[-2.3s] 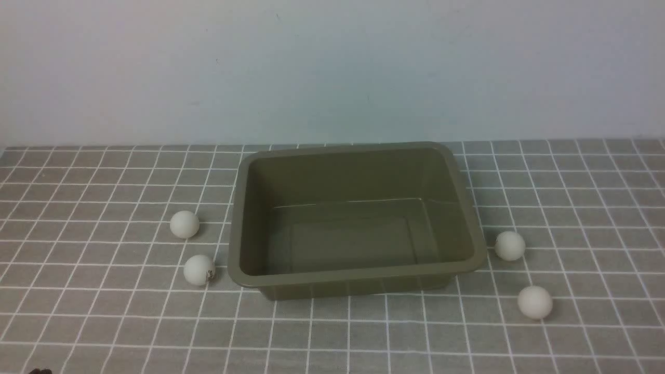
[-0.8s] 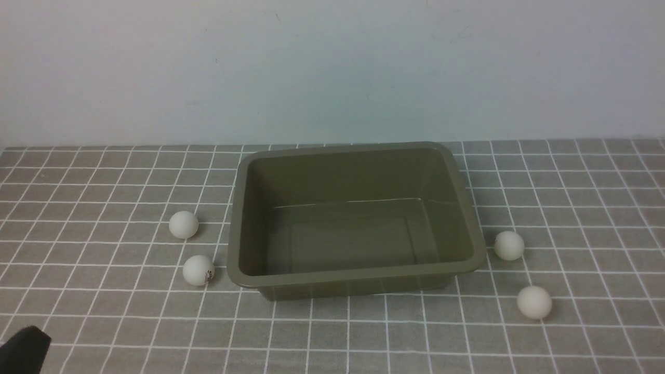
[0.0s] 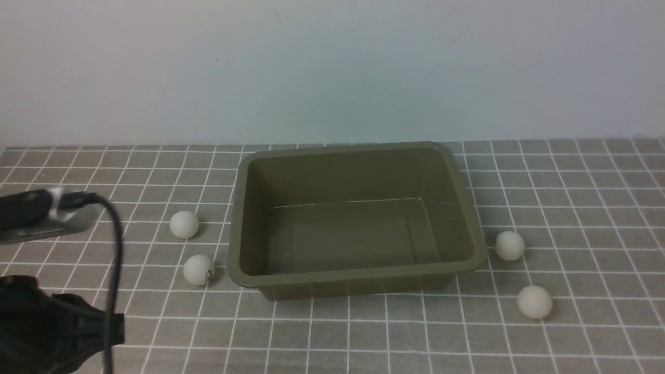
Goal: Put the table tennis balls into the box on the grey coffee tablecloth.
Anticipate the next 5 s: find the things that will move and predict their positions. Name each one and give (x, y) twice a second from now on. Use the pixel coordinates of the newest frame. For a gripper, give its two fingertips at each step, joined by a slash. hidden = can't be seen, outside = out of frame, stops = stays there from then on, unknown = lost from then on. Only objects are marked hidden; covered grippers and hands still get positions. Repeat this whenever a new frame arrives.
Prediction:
white table tennis ball with logo: (198, 270) (198, 270) (196, 270) hidden (289, 224) (323, 255) (351, 270) (365, 267) stops
white table tennis ball: (534, 302) (534, 302) (534, 302) (534, 302) (534, 302) (526, 236) (470, 230) (397, 269) stops
white table tennis ball: (184, 224) (184, 224) (184, 224) hidden (184, 224) (184, 224) (184, 224) (184, 224) (170, 204) (284, 169) (311, 219)
white table tennis ball: (509, 245) (509, 245) (509, 245) (509, 245) (509, 245) (509, 245) (509, 245) (509, 245) (509, 245) (509, 245) (474, 196)
robot's left gripper: (112, 329)/(112, 329) (160, 274)/(165, 275) (177, 266)/(210, 267) (181, 245)/(207, 246) (281, 223)/(307, 230) (223, 142)/(229, 144) (124, 183)/(130, 182) (170, 215)/(205, 215) (169, 206)/(192, 207) (283, 168)/(306, 174) (265, 121)/(273, 124)
robot's right gripper: outside outside outside outside (547, 284)/(591, 281) (532, 289)/(561, 286) (431, 193)/(461, 188) (479, 171)/(532, 152) (597, 170)/(641, 172) (510, 232)/(547, 235) (511, 229)/(538, 229)

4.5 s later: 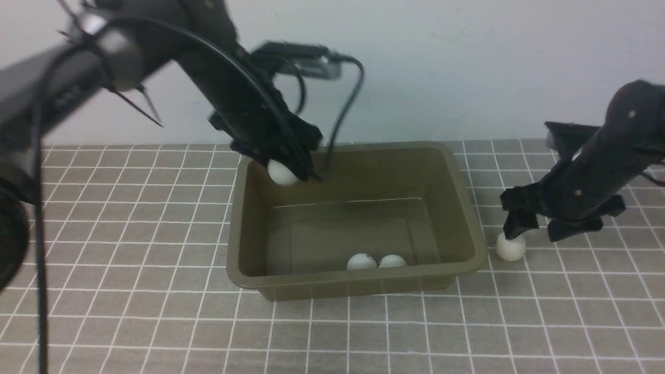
white table tennis ball with logo: (362, 267) (362, 267) (363, 267) (353, 268) (341, 269) (332, 270) (323, 271) (318, 271) stops
white table tennis ball: (284, 169) (311, 219) (334, 259) (328, 255) (323, 250) (327, 248) stops
white table tennis ball: (509, 245) (474, 196) (426, 194) (414, 228) (421, 224) (419, 226) (417, 228) (416, 230) stops
robot's left gripper: (283, 168)/(306, 174) (265, 121)/(273, 124) (92, 78)/(92, 78) (64, 253)/(64, 253) (72, 235)/(72, 235) (64, 288)/(64, 288) (48, 319)/(48, 319) (14, 355)/(14, 355) outside stops
robot's right gripper: (510, 232)/(547, 235) (511, 229)/(538, 229) (406, 172)/(435, 169) (496, 72)/(506, 70) outside outside outside outside outside outside outside

